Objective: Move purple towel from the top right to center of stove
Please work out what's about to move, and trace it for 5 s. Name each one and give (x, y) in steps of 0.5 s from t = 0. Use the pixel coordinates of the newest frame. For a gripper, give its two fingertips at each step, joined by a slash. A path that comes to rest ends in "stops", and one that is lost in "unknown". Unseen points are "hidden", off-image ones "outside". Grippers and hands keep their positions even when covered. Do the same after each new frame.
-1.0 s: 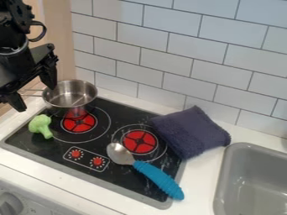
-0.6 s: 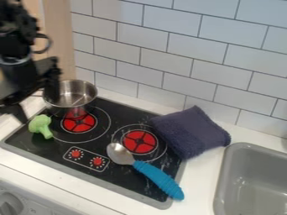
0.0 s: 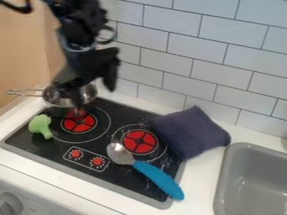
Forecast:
purple towel: (190, 132) (190, 132) (190, 132) (190, 132) (191, 132) (183, 135) (174, 136) (141, 128) (109, 124) (104, 127) (102, 127)
spoon with blue handle: (145, 171) (145, 171) (145, 171) (145, 171) (145, 171) (145, 171) (145, 171) (145, 171) (142, 174) (140, 175) (139, 176)
black robot gripper: (78, 108)/(111, 91) (130, 111)/(162, 100) (158, 119)/(190, 111) (172, 130)/(206, 125) (175, 132)/(209, 128) (167, 135)/(201, 132) (157, 137)/(191, 134) (124, 130)/(157, 125) (90, 128)/(124, 122) (87, 131)/(122, 123) (88, 124)/(122, 115)

